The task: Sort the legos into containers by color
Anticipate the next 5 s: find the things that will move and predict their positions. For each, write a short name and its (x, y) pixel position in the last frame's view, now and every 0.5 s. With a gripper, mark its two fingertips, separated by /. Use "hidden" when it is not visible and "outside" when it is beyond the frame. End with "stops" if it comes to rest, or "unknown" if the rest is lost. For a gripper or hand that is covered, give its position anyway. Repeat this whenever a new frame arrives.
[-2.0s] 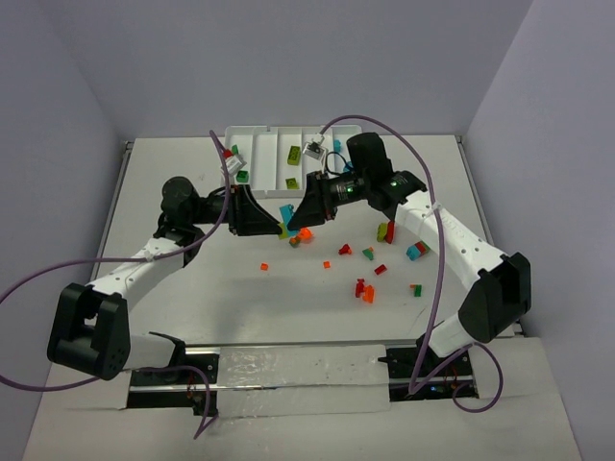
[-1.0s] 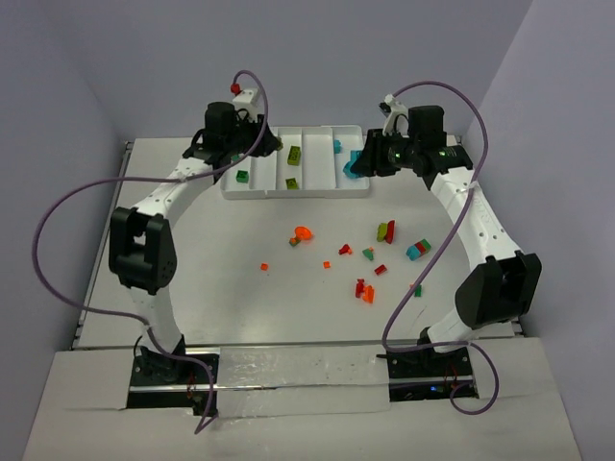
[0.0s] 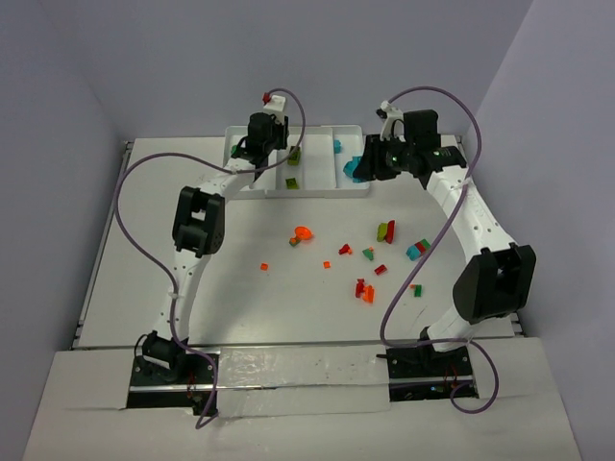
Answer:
long cyan brick: (358, 169) (359, 155) (354, 129) (350, 140) (351, 151) stops
robot's left gripper: (279, 130)/(287, 132) (274, 132)/(292, 137) (253, 99)/(283, 107) (226, 124)/(255, 126) (228, 134)/(256, 135) (234, 154)/(260, 160) (252, 179)/(270, 190) (254, 185)/(271, 197) (255, 190)/(272, 201) stops
robot's right gripper: (355, 173)/(364, 172) (355, 169)/(364, 168) (349, 135)/(359, 134) (346, 142)/(355, 142) (341, 138)/(362, 137) (364, 139)/(391, 125) (434, 244)/(442, 220) (435, 256)/(429, 228) (421, 253)/(414, 231) (417, 256)/(410, 238) (417, 258)/(412, 242)

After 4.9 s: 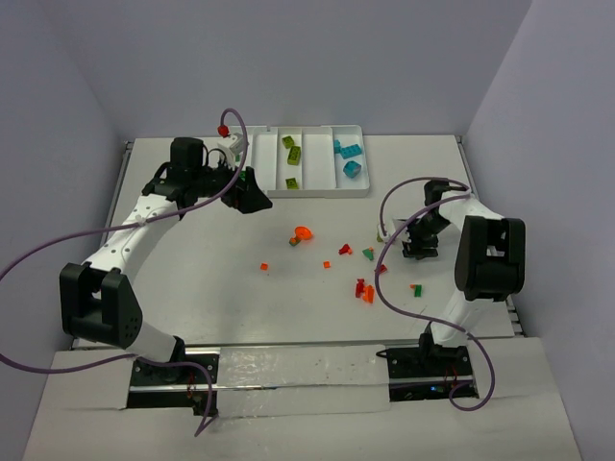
square cyan brick: (413, 253) (411, 252) (355, 216) (319, 216) (308, 218) (310, 217) hidden hidden hidden (342, 186) (342, 186)
square red brick: hidden hidden hidden hidden hidden hidden hidden hidden (373, 204) (368, 196) (354, 179)
square green brick: hidden hidden hidden hidden hidden hidden hidden hidden (376, 210) (371, 203) (354, 186)
robot's left gripper: (255, 193)/(272, 203) (256, 193)/(272, 204) (266, 199)/(281, 200) (291, 205)/(303, 202) (301, 210)/(311, 206) (312, 214)/(316, 211) (303, 189)/(308, 186) (335, 156)/(343, 157) (341, 159)/(349, 162) (338, 157)/(357, 165) (283, 135)/(299, 137)
robot's right gripper: (417, 259)/(412, 241) (418, 256)/(415, 246) (361, 218)/(361, 206) (320, 224)/(323, 212) (313, 225)/(316, 213) (314, 223)/(318, 211) (354, 218)/(360, 208) (377, 210)/(385, 203) (370, 204)/(380, 198) (366, 195)/(376, 191) (353, 171)/(361, 173)

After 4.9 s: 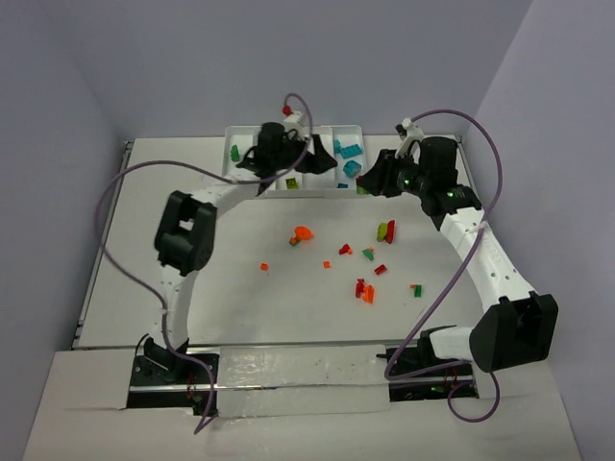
square red brick: (361, 181) (334, 174) hidden hidden hidden hidden (324, 158) hidden hidden hidden hidden
square green brick: (362, 189) (333, 178) (316, 178) (310, 180) (311, 180) (309, 183) (303, 196) (266, 192) (244, 169) (237, 155) hidden
robot's left gripper: (319, 158)/(336, 161) (290, 152)/(306, 158) (293, 170)/(312, 176) (297, 181)/(313, 185) (296, 182)/(312, 185) (297, 181)/(313, 182) (303, 180)/(311, 181) (268, 201)/(276, 202) (237, 158)/(246, 158) (231, 147)/(240, 147) (233, 143)/(242, 143)
robot's right gripper: (359, 181)/(368, 179) (335, 167)/(343, 173) (310, 171)/(317, 179) (303, 172)/(310, 180) (304, 172)/(312, 180) (303, 174)/(310, 181) (305, 172)/(313, 180) (323, 135)/(332, 141) (307, 159)/(318, 158) (310, 164)/(320, 162) (313, 160)/(323, 157)

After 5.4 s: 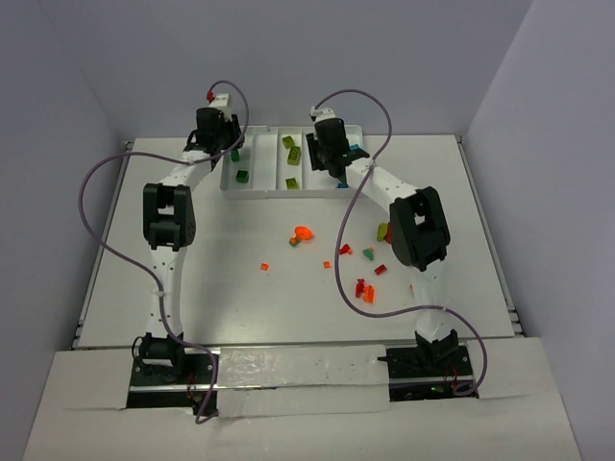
curved lime brick: (381, 231) hidden hidden hidden (381, 231) (381, 231) (383, 232) (385, 231) (375, 219) (330, 210) (306, 214)
robot's left gripper: (234, 137)/(243, 137) (227, 135)/(249, 135) (222, 118)/(246, 118) (225, 123)/(248, 122) (221, 140)/(245, 145) (233, 176)/(252, 183) (231, 179)/(251, 185) (228, 180)/(249, 185) (241, 197)/(257, 199) (276, 207)/(286, 205) (294, 211)/(306, 208)
robot's right gripper: (315, 160)/(325, 157) (315, 160)/(325, 157) (311, 148)/(321, 146) (302, 139)/(328, 133) (344, 129)/(373, 118) (380, 205)/(402, 197) (376, 232)/(400, 232) (380, 234)/(395, 234) (375, 217)/(388, 214) (322, 224)/(332, 213) (304, 223)/(314, 210)

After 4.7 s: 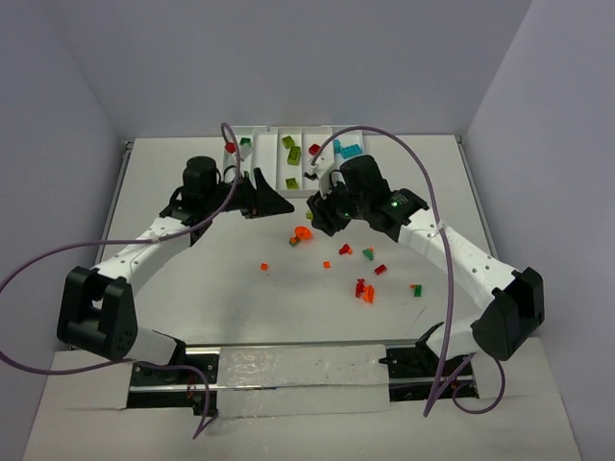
curved lime brick: (312, 214) (302, 214) hidden (297, 218) (296, 231) (297, 240) (298, 243) (289, 251) (283, 200) (279, 155) hidden
long curved red brick: hidden hidden hidden (299, 207) (299, 220) (302, 230) (304, 233) (319, 185) (322, 164) (319, 163) (317, 166)
robot's left gripper: (283, 210)/(294, 207) (296, 211)/(307, 208) (304, 213)/(309, 212) (292, 212)/(296, 211) (286, 214)/(288, 217) (297, 234)/(298, 239) (297, 235)/(298, 240) (289, 246)/(291, 252) (275, 199)/(282, 203) (268, 148)/(278, 149) (279, 148)/(289, 149)
robot's right gripper: (313, 223)/(323, 211) (303, 223)/(312, 210) (303, 223)/(313, 210) (303, 226)/(322, 203) (305, 230)/(313, 211) (300, 232)/(304, 220) (300, 233)/(301, 228) (315, 182)/(318, 178) (319, 157)/(327, 153) (316, 160)/(324, 156) (310, 165)/(331, 158)

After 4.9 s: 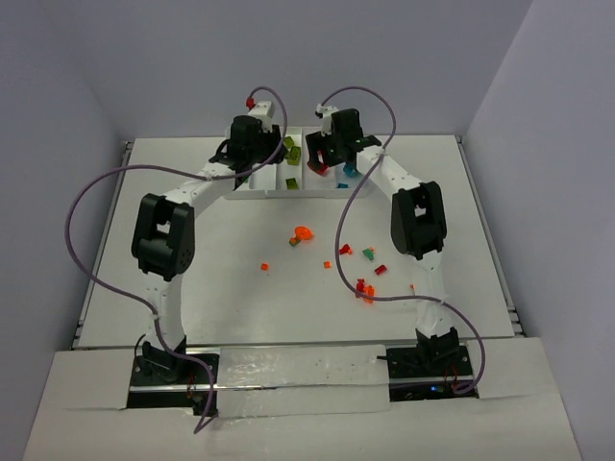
small green and orange lego piece: (416, 289) (416, 289) (416, 289) (416, 289) (416, 289) (416, 289) (415, 285) (411, 274) (407, 263) (362, 244) (306, 223)
robot's left gripper: (277, 149)/(286, 150) (284, 156)/(293, 157) (276, 154)/(294, 157) (275, 137)/(296, 143) (259, 169)/(281, 176) (257, 168)/(279, 175) (257, 168)/(279, 176) (256, 171)/(278, 178) (250, 172)/(273, 179) (256, 197)/(267, 202) (257, 201)/(263, 217)
robot's right gripper: (310, 164)/(330, 157) (331, 144)/(359, 133) (350, 169)/(378, 160) (376, 220)/(401, 207) (407, 275)/(427, 264) (413, 287)/(425, 282) (413, 292)/(423, 288) (413, 291)/(420, 289) (409, 273)/(413, 272) (346, 208)/(349, 206) (303, 221)/(304, 220)

